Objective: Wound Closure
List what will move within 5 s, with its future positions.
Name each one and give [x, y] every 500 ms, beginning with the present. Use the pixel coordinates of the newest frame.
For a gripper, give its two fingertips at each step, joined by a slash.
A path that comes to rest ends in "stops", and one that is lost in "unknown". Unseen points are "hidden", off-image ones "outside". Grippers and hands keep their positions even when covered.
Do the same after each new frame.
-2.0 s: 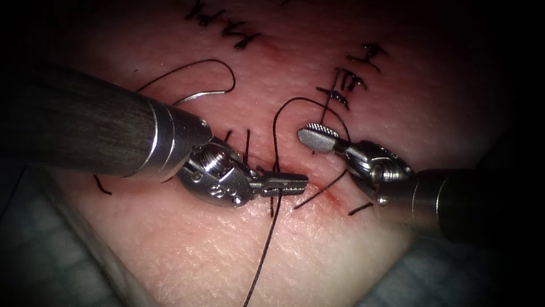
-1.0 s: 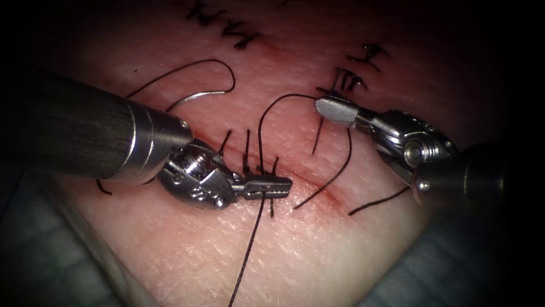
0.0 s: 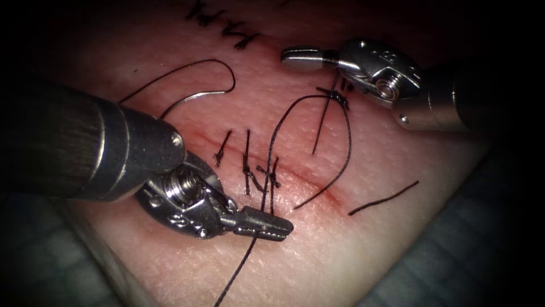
black suture thread: [268, 166] [248, 160] [227, 153] [250, 160] [280, 167] [281, 173] [263, 151] [247, 135] [235, 128] [244, 148] [255, 173]
left gripper: [293, 226]/[285, 238] [278, 188]/[271, 200] [263, 150]/[257, 163] [281, 156]/[274, 169] [307, 187]/[300, 198] [313, 181]/[304, 192] [312, 141]/[305, 154] [303, 118]/[298, 131] [289, 109]/[285, 121] [290, 137]/[285, 148] [290, 171]/[286, 182]
right gripper: [281, 59]/[282, 52] [275, 86]/[276, 78] [269, 113]/[269, 105] [268, 113]/[269, 104] [259, 116]/[259, 78] [254, 133]/[256, 90] [251, 172]/[252, 127] [256, 196]/[252, 149] [268, 208]/[255, 159] [277, 182]/[267, 137] [282, 161]/[279, 123]

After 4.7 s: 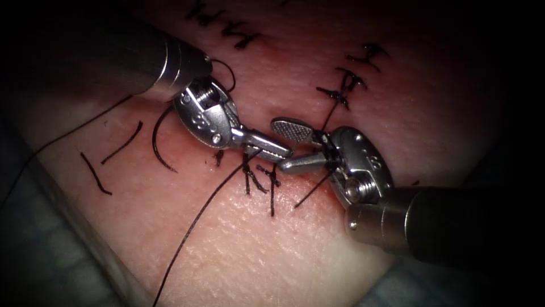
black suture thread: [250, 159] [259, 183] [268, 192] [276, 190] [284, 188] [293, 183] [302, 178] [306, 172] stops
left gripper: [291, 152]/[286, 162] [289, 183]/[286, 195] [294, 193]/[291, 205] [304, 189]/[300, 200] [313, 184]/[309, 195] [325, 171]/[321, 182] [336, 159]/[332, 170] [340, 152]/[336, 164] [341, 151]/[337, 162] stops
right gripper: [280, 167]/[272, 125] [283, 157]/[283, 121] [286, 154]/[297, 123] [290, 155]/[311, 129] [295, 156]/[326, 134] [304, 139]/[335, 121] [313, 121]/[343, 109] [310, 106]/[337, 95] [308, 104]/[334, 93] stops

